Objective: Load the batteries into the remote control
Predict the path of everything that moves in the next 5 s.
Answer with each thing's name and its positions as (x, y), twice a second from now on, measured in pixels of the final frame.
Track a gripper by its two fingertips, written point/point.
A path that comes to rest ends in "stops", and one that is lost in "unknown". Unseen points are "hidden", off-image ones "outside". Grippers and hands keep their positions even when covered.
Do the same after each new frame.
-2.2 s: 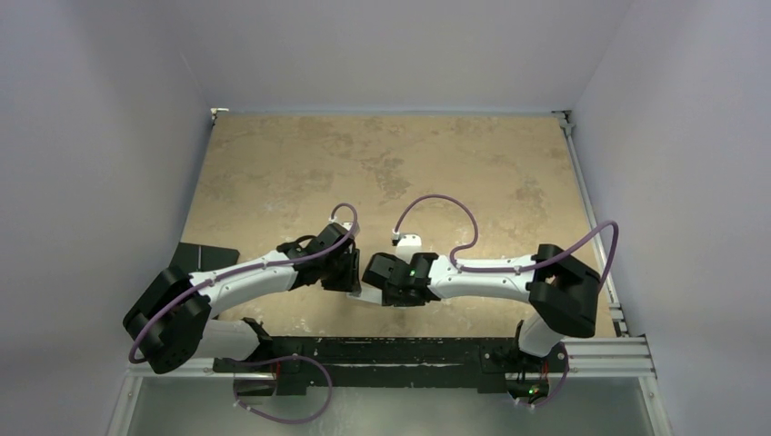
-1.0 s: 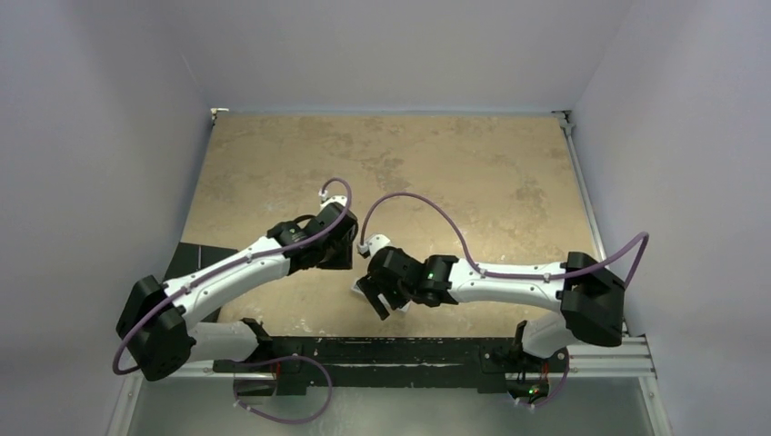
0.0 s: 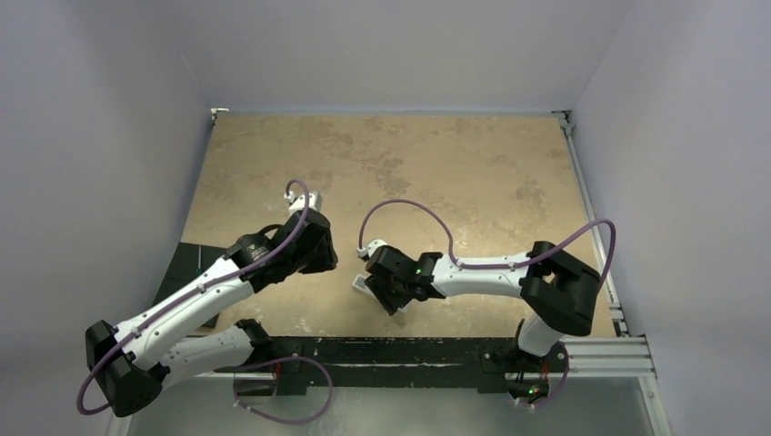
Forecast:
white remote control: (381, 294) (385, 293) (390, 289) (389, 277) (387, 272) (382, 269) (380, 269) stops
robot's left gripper: (324, 260)/(336, 258) (332, 266)/(347, 264) (345, 262)/(363, 259) (354, 261)/(371, 255) (362, 258)/(375, 250) (367, 259)/(375, 251) (368, 260)/(375, 251) (370, 258)/(375, 252) stops
robot's right gripper: (386, 306)/(399, 294) (387, 306)/(399, 297) (392, 300)/(404, 295) (391, 288)/(400, 288) (389, 285)/(392, 288) (384, 281)/(384, 290) (382, 278)/(382, 286) (381, 277)/(379, 285) (379, 277)/(378, 285) (380, 279)/(379, 287) (385, 282)/(382, 292)

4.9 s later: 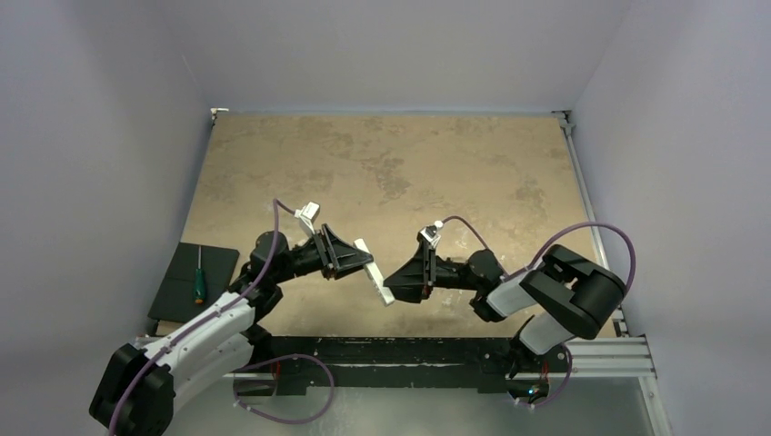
robot's left gripper: (369, 261)/(371, 256) (369, 259)/(371, 255) (366, 263)/(371, 258) (362, 263)/(370, 259) (369, 256)/(381, 254) (370, 254)/(383, 253) (373, 256)/(385, 255) (369, 256)/(386, 255) (361, 254)/(391, 253) (360, 233)/(392, 232) (341, 220)/(377, 221)
robot's right gripper: (384, 281)/(382, 292) (386, 284)/(386, 287) (389, 277)/(403, 275) (405, 271)/(428, 268) (422, 257)/(453, 256) (429, 253)/(461, 253) (431, 254)/(462, 254) (430, 255)/(462, 255) (430, 256)/(462, 256) (427, 249)/(459, 247) (431, 240)/(464, 237)

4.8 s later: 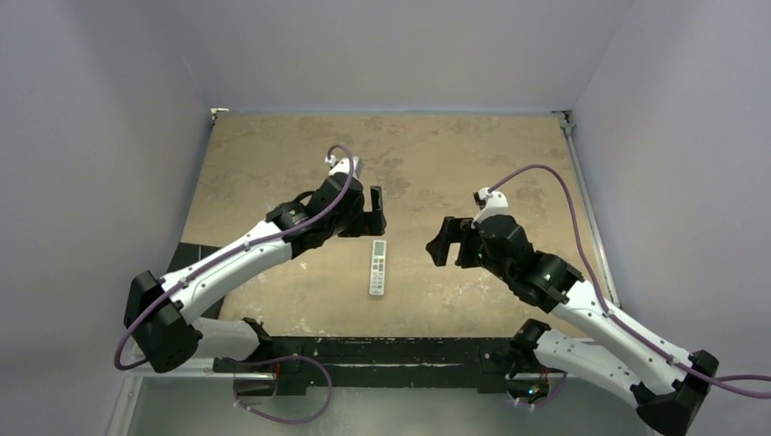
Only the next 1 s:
robot's left gripper: (349, 223)/(385, 223) (323, 209)/(360, 210) (296, 213)/(334, 215)
robot's right gripper: (429, 245)/(461, 242) (440, 236)/(474, 232) (456, 236)/(488, 232)

